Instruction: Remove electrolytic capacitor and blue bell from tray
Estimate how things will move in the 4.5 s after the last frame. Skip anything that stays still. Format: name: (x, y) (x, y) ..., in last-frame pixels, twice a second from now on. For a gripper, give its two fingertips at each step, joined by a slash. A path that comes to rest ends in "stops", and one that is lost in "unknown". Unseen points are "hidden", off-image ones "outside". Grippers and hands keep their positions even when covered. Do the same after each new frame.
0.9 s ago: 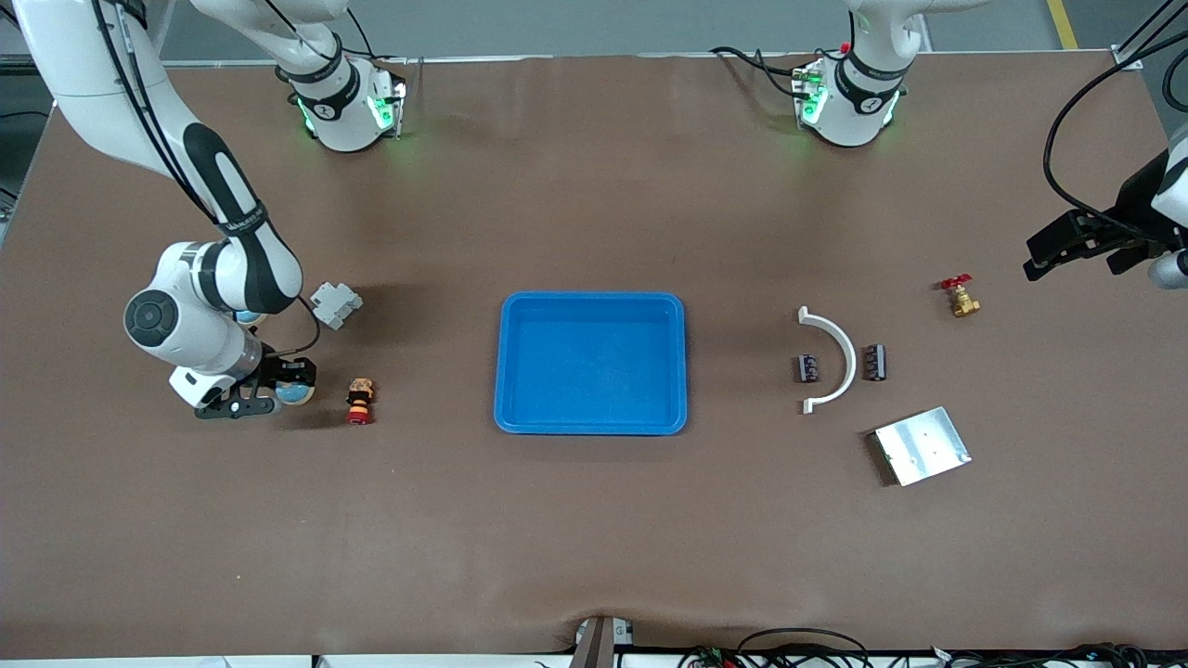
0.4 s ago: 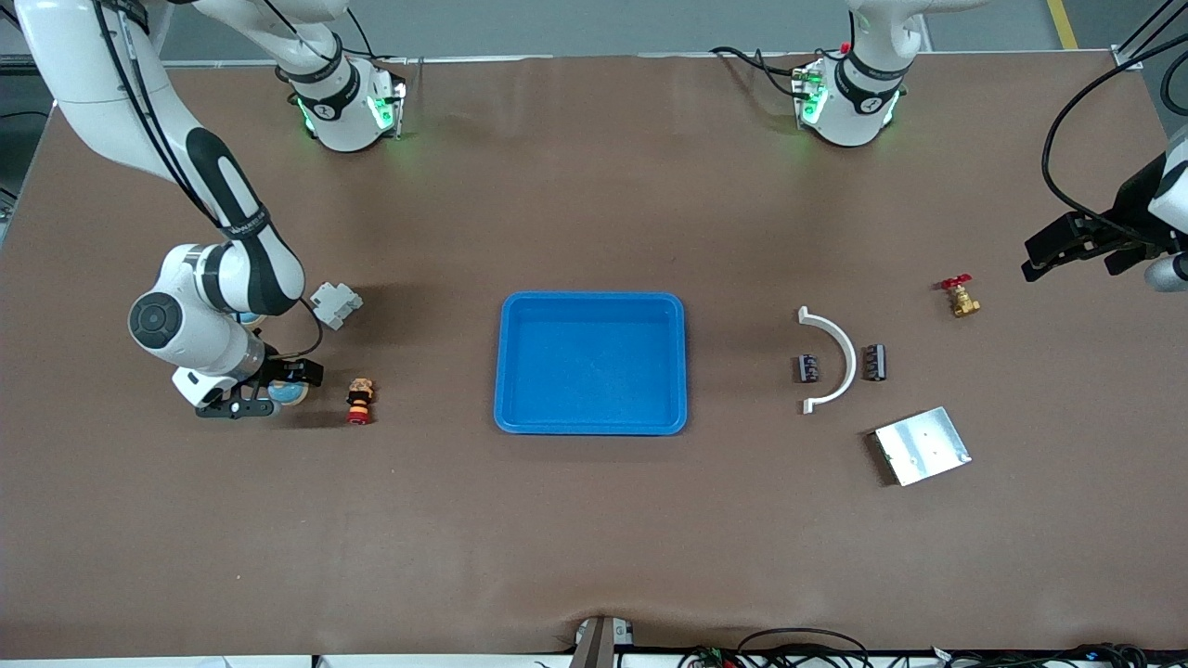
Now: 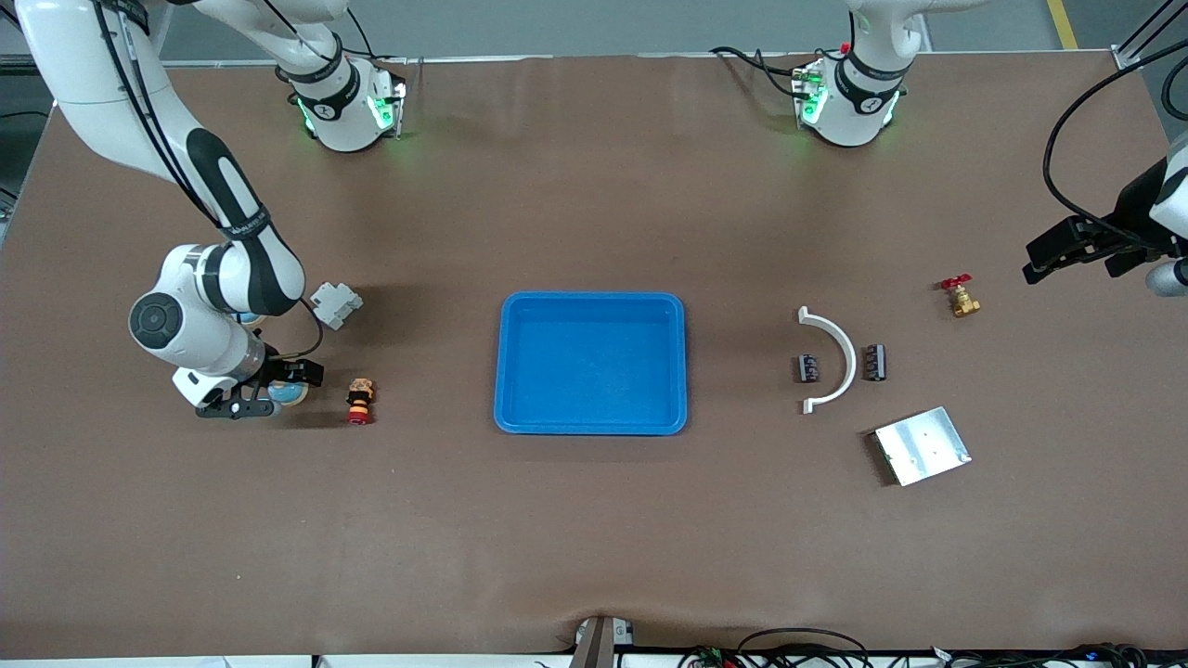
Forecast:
robot's left gripper: (1029, 278)/(1106, 271) (1032, 278)/(1108, 271) (1046, 279)/(1122, 270) (1046, 279)/(1122, 270) (1043, 281)/(1118, 272) (1042, 282)/(1116, 273) (1041, 282)/(1116, 273) (1036, 281)/(1112, 273) (1017, 277)/(1092, 272) (987, 257)/(1063, 256)
robot's right gripper: (269, 383)/(316, 381) (258, 384)/(306, 382) (226, 389)/(278, 389) (190, 388)/(245, 395) (161, 396)/(219, 404) (122, 370)/(184, 379) (75, 330)/(145, 340) (38, 296)/(114, 305) (47, 278)/(119, 287) (24, 260)/(97, 269)

